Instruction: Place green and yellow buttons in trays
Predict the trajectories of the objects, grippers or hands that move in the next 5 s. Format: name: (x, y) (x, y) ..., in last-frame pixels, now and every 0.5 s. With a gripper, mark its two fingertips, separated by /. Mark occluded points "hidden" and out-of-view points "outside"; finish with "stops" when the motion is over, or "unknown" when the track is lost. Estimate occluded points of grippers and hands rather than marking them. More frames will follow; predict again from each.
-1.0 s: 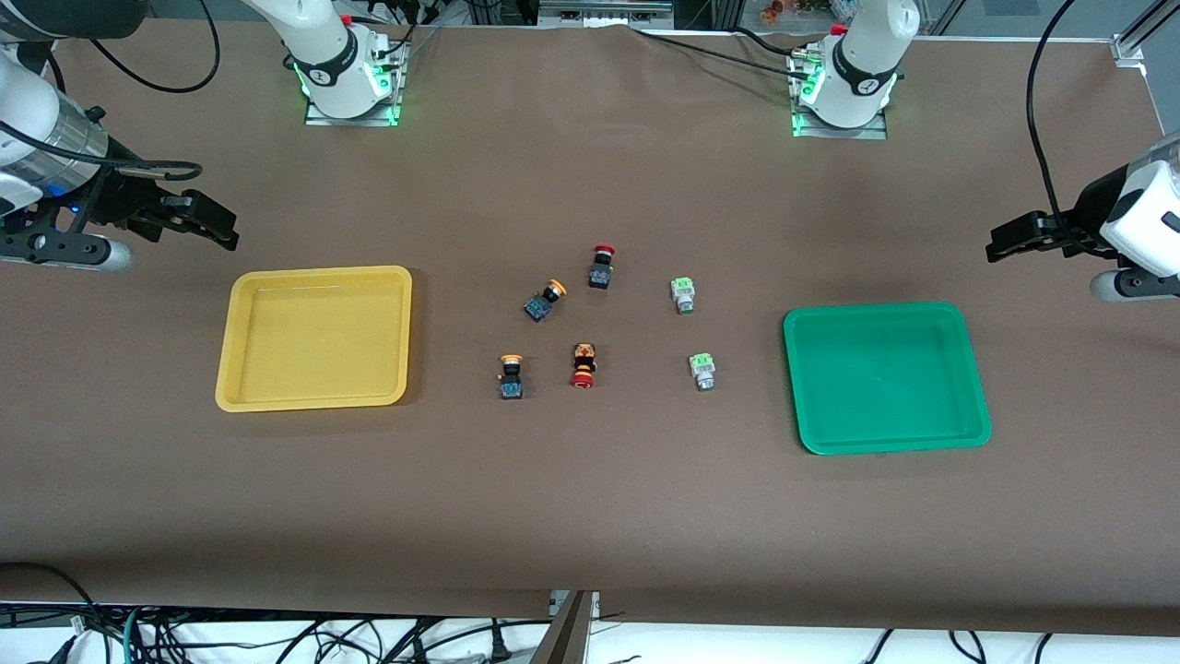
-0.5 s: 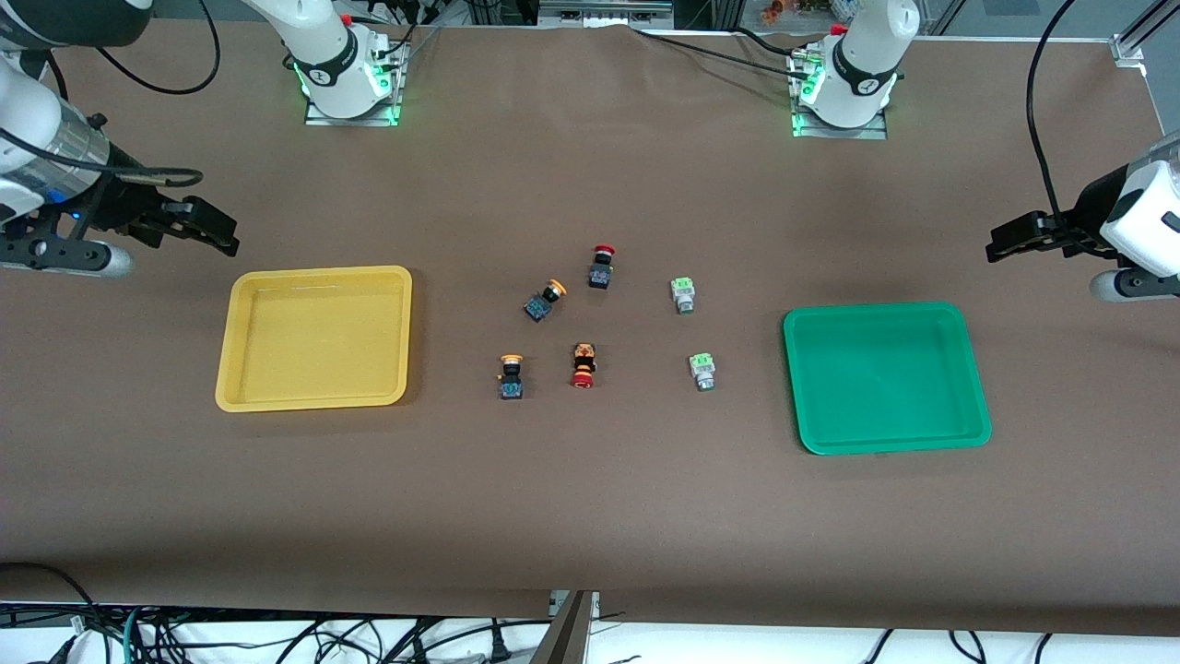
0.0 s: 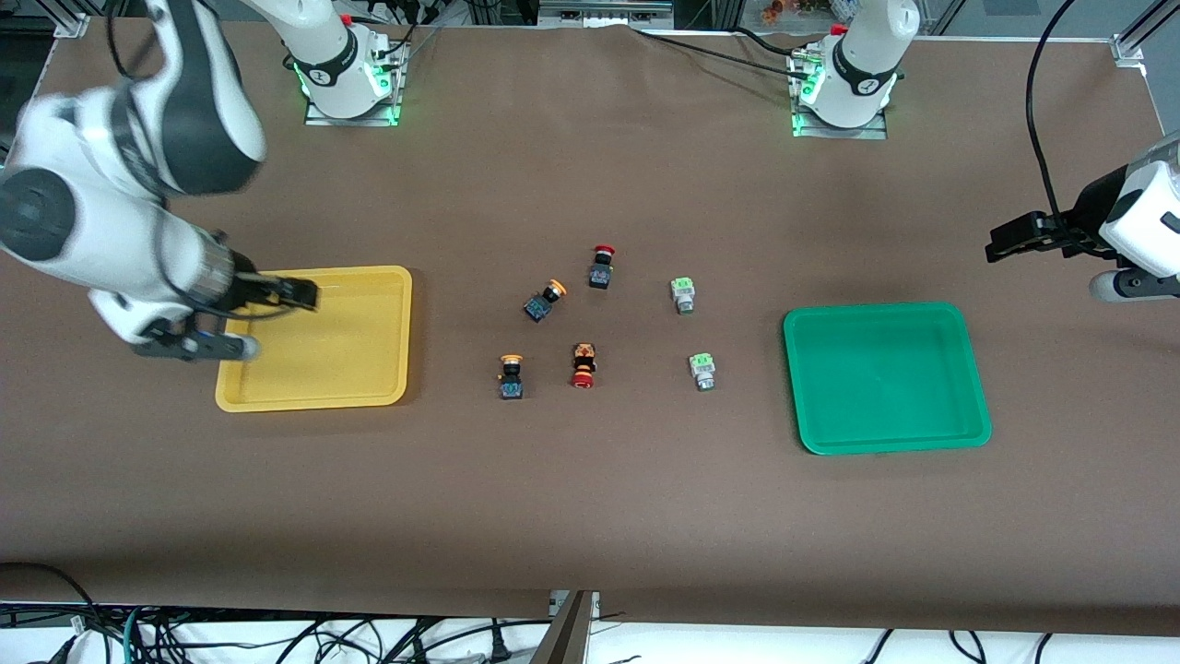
yellow-capped push button: (511, 376) (511, 376) (510, 376) (483, 373) (355, 358) (308, 345) stops
yellow-capped push button: (544, 299) (544, 299) (544, 299) (544, 299) (544, 299) (544, 299) (544, 299) (544, 299) (536, 301) (456, 309) (372, 317)
robot's left gripper: (990, 254)/(1059, 249) (990, 254)/(1059, 249) (990, 254)/(1060, 249) (990, 254)/(1059, 249) (981, 255)/(1050, 251) (865, 295)/(930, 288) (741, 362)/(792, 350) (691, 364)/(737, 350) (684, 361)/(726, 348) (691, 366)/(711, 361) (778, 389)/(801, 388)
robot's right gripper: (251, 303)/(312, 306) (440, 364)/(488, 373) (494, 368)/(534, 376) (487, 376)/(505, 378) (329, 357)/(348, 356) (299, 332)/(329, 332) (399, 301)/(444, 319) (504, 279)/(539, 307) (530, 282)/(558, 306) (451, 303)/(470, 312) (352, 316)/(372, 322)

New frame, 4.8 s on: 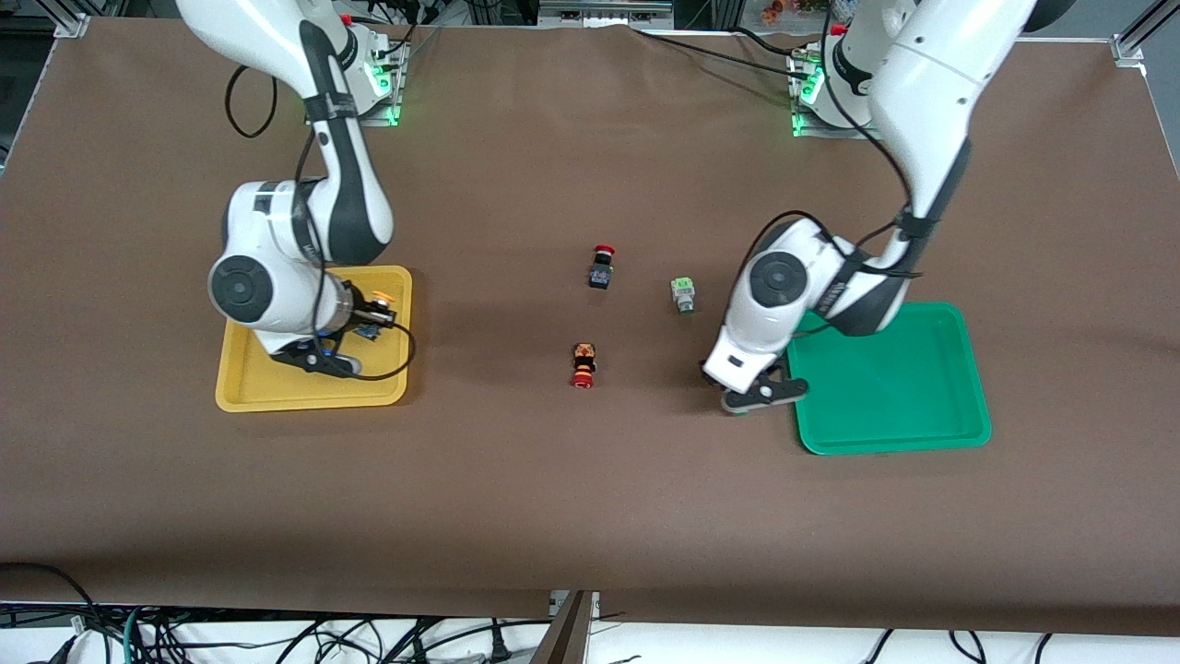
green and white push button: (682, 293) (682, 293) (682, 293) (682, 293) (682, 293) hidden hidden hidden hidden hidden (843, 373)
robot's left gripper: (720, 383)/(742, 379) (842, 384)/(866, 386) (904, 364)/(926, 365) (896, 365)/(929, 366) (770, 351)/(819, 343) (666, 314)/(713, 306) (660, 300)/(695, 292) (681, 304)/(701, 300) (809, 350)/(832, 352) (831, 371)/(859, 374) (887, 363)/(950, 364)
robot's right gripper: (366, 311)/(387, 317) (346, 318)/(380, 327) (331, 320)/(383, 330) (262, 281)/(322, 289) (183, 221)/(246, 228) (171, 222)/(237, 227) (156, 228)/(224, 232) (152, 233)/(221, 237) (153, 241)/(222, 245) stops

